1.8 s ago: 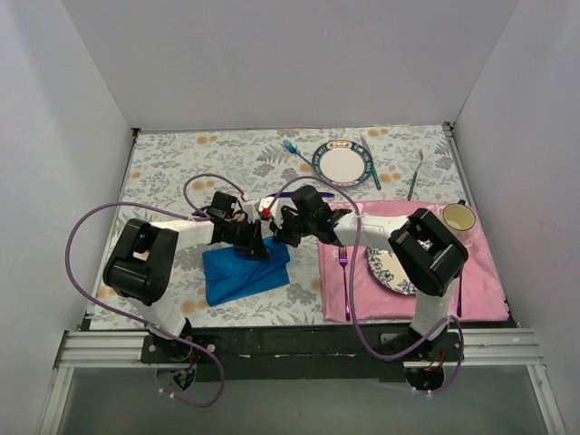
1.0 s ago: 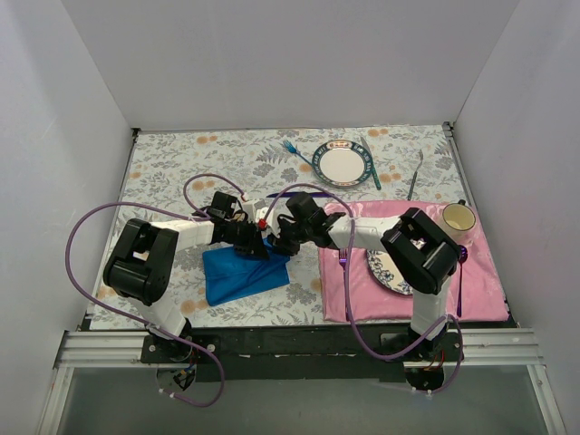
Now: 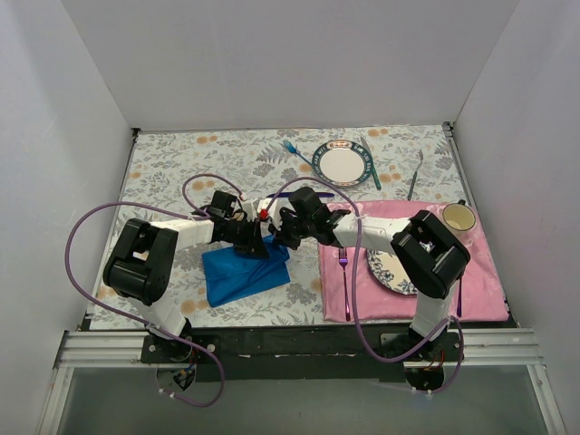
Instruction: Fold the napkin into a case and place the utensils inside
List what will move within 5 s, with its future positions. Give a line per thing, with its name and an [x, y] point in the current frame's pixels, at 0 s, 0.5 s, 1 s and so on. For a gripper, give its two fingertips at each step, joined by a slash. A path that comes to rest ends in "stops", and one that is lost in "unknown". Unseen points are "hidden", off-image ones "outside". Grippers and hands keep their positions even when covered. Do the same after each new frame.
blue napkin: [246, 267] [249, 265] [249, 265] [249, 265] [249, 265] [250, 265] [250, 263] [251, 262] [251, 260] [251, 257] [250, 255]
robot's left gripper: [268, 256]/[269, 256] [271, 244]/[272, 244] [270, 249]/[271, 249] [271, 249]/[271, 248] [270, 249]/[271, 248] [271, 247]/[272, 247] [267, 247]/[272, 247] [266, 247]/[267, 247] [263, 243]/[264, 242] [261, 244]/[262, 243] [261, 239]/[262, 239]
robot's right gripper: [273, 242]/[273, 242] [273, 243]/[273, 243] [275, 244]/[275, 244] [273, 243]/[275, 237] [271, 241]/[273, 229] [274, 242]/[275, 239] [273, 237]/[273, 237] [273, 237]/[273, 237] [273, 239]/[274, 232] [265, 208]/[268, 202] [268, 219]/[269, 217]

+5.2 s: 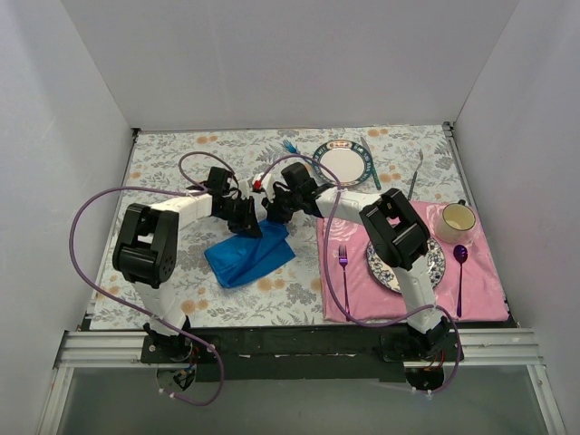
robot's right gripper: [268, 219]/[269, 217] [269, 219]/[270, 215] [294, 232]/[296, 221] [297, 263]/[293, 253] [289, 255]/[289, 255] [283, 242]/[283, 242] [269, 227]/[269, 227] [290, 247]/[284, 229] [297, 260]/[292, 252] [290, 252]/[290, 252] [283, 241]/[283, 240]

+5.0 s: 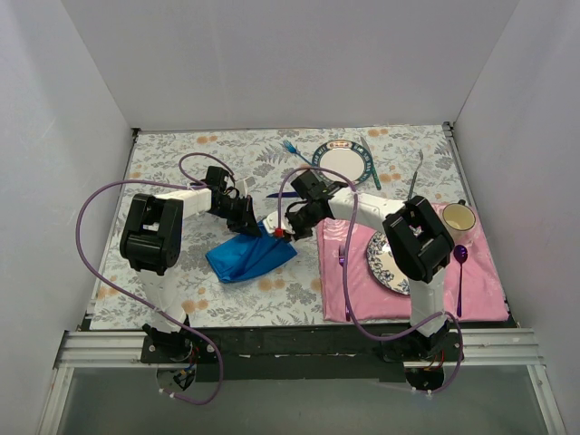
robot's right gripper: [285, 243]/[283, 240] [294, 252]/[288, 246] [296, 259]/[290, 254] [288, 252]/[288, 252] [277, 242]/[277, 242] [291, 250]/[280, 241] [299, 255]/[290, 250] [299, 259]/[291, 255] [292, 255]/[292, 255] [276, 242]/[276, 242] [268, 235]/[268, 235]

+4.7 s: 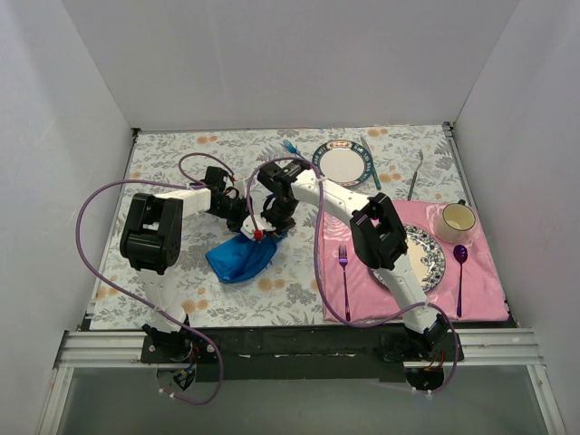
robot's right gripper: [273, 240]/[273, 240] [270, 233]/[270, 233] [271, 230]/[271, 230] [271, 230]/[271, 230] [271, 230]/[271, 230] [269, 227]/[269, 227] [268, 229]/[266, 221] [279, 189]/[281, 175] [272, 201]/[275, 196] [271, 217]/[273, 215] [278, 231]/[278, 231]

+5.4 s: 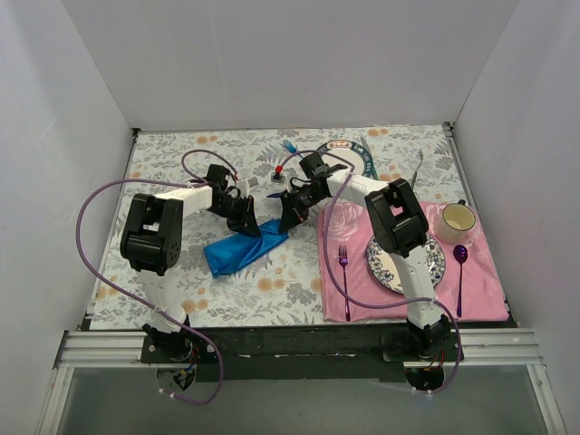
blue napkin: [244, 247] [244, 240] [245, 236] [245, 236] [246, 236] [246, 235] [246, 235] stops
robot's right gripper: [279, 231]/[279, 231] [281, 233]/[281, 233] [281, 220]/[283, 213] [272, 232]/[275, 216] [274, 227]/[274, 222] [274, 225]/[275, 223] [274, 226]/[275, 223] [274, 226]/[275, 223] [273, 226]/[274, 222] [270, 223]/[271, 209] [266, 222]/[269, 203]

